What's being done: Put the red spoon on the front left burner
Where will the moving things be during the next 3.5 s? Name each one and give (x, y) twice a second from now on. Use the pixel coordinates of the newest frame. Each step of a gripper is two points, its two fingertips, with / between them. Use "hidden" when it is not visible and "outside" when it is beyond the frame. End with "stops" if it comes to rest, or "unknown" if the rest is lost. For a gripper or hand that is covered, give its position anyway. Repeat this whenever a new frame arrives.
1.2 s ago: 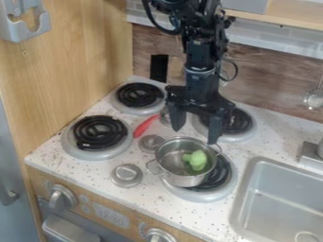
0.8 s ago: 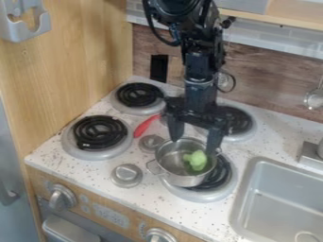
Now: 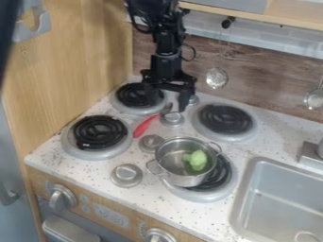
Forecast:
red-handled spoon: (152, 120) (152, 120) (152, 120) (150, 121) (140, 118) (119, 111) (106, 117) (98, 125)
black robot gripper: (151, 105)/(181, 112) (150, 115)/(175, 123) (147, 118)/(170, 126) (144, 123)/(159, 128) (136, 122)/(144, 124) (116, 112)/(125, 113) (103, 116)/(112, 118) (95, 122)/(103, 125)

